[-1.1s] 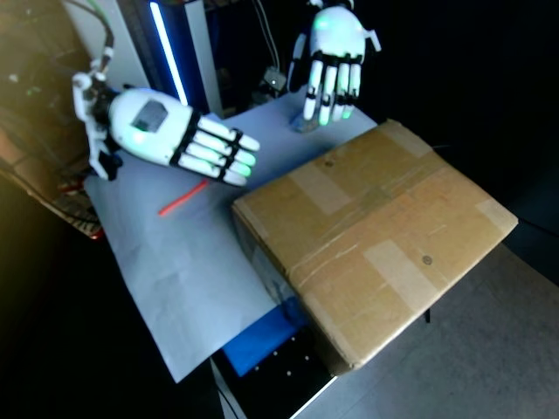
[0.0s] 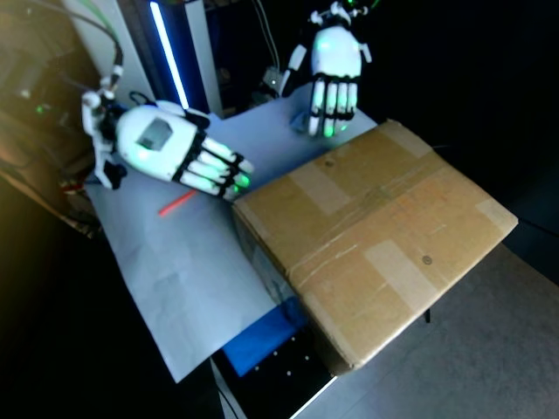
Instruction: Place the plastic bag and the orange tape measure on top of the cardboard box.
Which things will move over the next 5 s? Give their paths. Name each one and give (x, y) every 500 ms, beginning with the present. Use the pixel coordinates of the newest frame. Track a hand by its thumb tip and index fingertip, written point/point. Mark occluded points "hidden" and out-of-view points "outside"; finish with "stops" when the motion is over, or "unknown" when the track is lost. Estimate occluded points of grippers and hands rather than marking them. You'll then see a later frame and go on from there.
orange tape measure: (218, 168) (218, 168) (221, 168) (222, 172) (218, 166) (228, 137) (238, 108) (246, 89) (258, 86) (299, 116) (332, 169)
small white plastic bag: (307, 121) (307, 121) (307, 121) (317, 123) (318, 120) (329, 96) (341, 73) (360, 50) (380, 41) (398, 61) (417, 109)
large white paper sheet: (218, 218) (218, 218) (218, 216) (218, 216) (204, 213) stops
left robot hand: (207, 122)/(252, 168) (209, 139)/(250, 182) (216, 160)/(247, 178) (218, 164)/(246, 177) (216, 153)/(243, 169) (222, 128)/(254, 137) (229, 103)/(266, 105) (229, 98)/(279, 93) (222, 118)/(298, 92) (248, 141)/(343, 119) (297, 193)/(380, 165)
right robot hand: (283, 95)/(312, 135) (280, 106)/(312, 145) (287, 113)/(310, 148) (307, 121)/(318, 144) (310, 120)/(316, 138) (322, 93)/(328, 113) (334, 66)/(340, 89) (348, 45)/(362, 65) (368, 30)/(385, 58) (380, 51)/(398, 80) (388, 101)/(394, 129)

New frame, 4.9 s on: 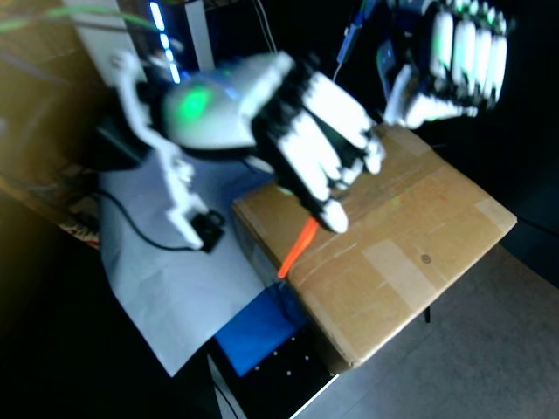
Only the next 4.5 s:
orange tape measure: (332, 168) (333, 175) (335, 182) (336, 188) hidden hidden hidden (320, 178) (313, 182) (305, 187)
small white plastic bag: (416, 103) (422, 135) (429, 168) (434, 194) (434, 197) stops
left robot hand: (292, 189)/(378, 162) (319, 206)/(388, 174) (347, 222)/(397, 185) (371, 234)/(406, 191) (380, 227)/(414, 176) (390, 221)/(423, 162) (375, 203)/(432, 133) (344, 174)/(416, 97) (297, 134)/(361, 57) (251, 95)/(306, 16)
right robot hand: (389, 98)/(392, 122) (385, 116)/(401, 154) (381, 135)/(410, 186) (377, 147)/(418, 209) (374, 134)/(423, 191) (372, 121)/(427, 173) (369, 113)/(426, 164) (373, 99)/(428, 138) (387, 74)/(435, 80) (401, 49)/(442, 23)

